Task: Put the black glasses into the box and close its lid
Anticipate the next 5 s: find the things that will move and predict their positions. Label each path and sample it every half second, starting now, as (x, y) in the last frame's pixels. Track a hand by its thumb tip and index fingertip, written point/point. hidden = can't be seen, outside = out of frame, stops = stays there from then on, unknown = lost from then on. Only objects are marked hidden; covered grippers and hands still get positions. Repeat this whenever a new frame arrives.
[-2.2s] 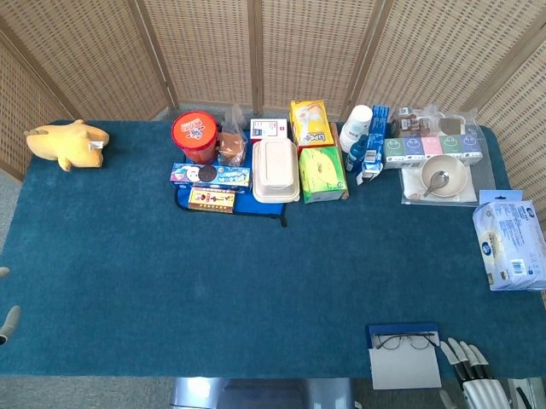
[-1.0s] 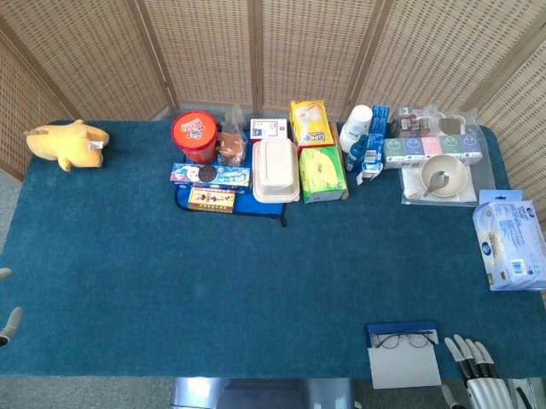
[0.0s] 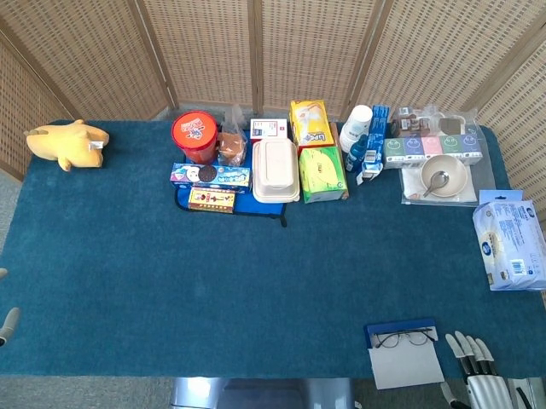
blue glasses box: (404, 354) (404, 352) (404, 350) (404, 349) (403, 348) (403, 346) (401, 338) (400, 331) (398, 325) (398, 323) (398, 320)
black glasses: (405, 338) (404, 337) (404, 337) (404, 337) (404, 337) (403, 335) (401, 330) (400, 327) (398, 324) hidden hidden
left robot hand: (16, 310)/(5, 272) (14, 311)/(3, 273) (13, 311)/(3, 273) (14, 308)/(3, 271) (14, 308)/(3, 270) (15, 308)/(5, 270) (15, 308)/(5, 270) (13, 308)/(3, 271) (9, 309)/(0, 272) (6, 310)/(0, 273) (3, 311)/(0, 274)
right robot hand: (444, 384)/(448, 336) (440, 380)/(445, 329) (434, 377)/(428, 340) (427, 372)/(428, 338) (426, 374)/(428, 340) (426, 375)/(429, 340) (422, 367)/(423, 332) (418, 353)/(417, 326) (415, 340)/(411, 318) (412, 329)/(407, 302) (409, 321)/(403, 291)

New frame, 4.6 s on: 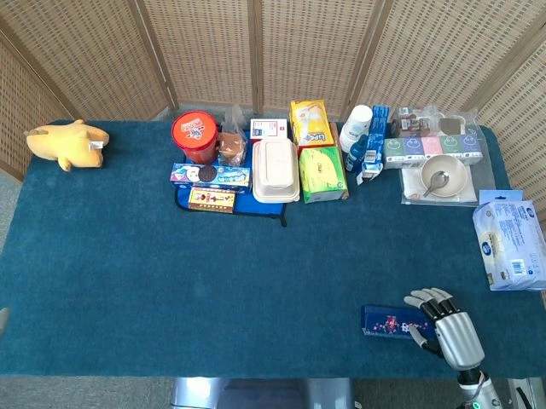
blue glasses box: (398, 323) (398, 320) (398, 319) (398, 319) (398, 319) (398, 319) (398, 319) (393, 319) (380, 301) (362, 284) (352, 273)
right robot hand: (411, 327)/(406, 299) (409, 320)/(403, 289) (408, 318)/(402, 285) (399, 327)/(388, 290) (398, 333)/(383, 292) (398, 339)/(383, 294) (399, 334)/(386, 302) (394, 333)/(381, 304) (383, 316)/(370, 287) (366, 297)/(352, 271) (357, 284)/(338, 244)

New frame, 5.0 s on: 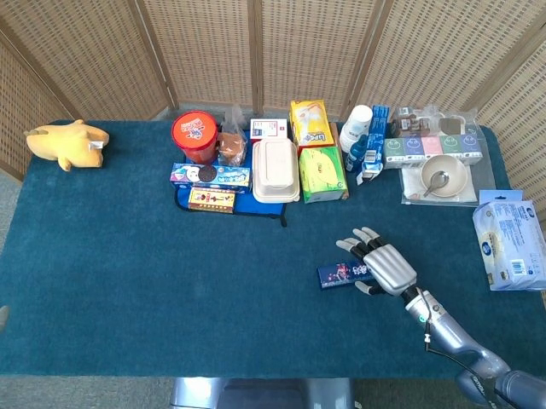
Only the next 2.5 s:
left robot hand: (5, 308)/(0, 271) (15, 303)/(8, 267) (40, 300)/(35, 264) (34, 312)/(30, 276) stops
right robot hand: (357, 284)/(338, 244) (377, 277)/(363, 232) (429, 280)/(428, 232) (464, 305)/(471, 260) (472, 310)/(482, 265) (474, 308)/(485, 264)

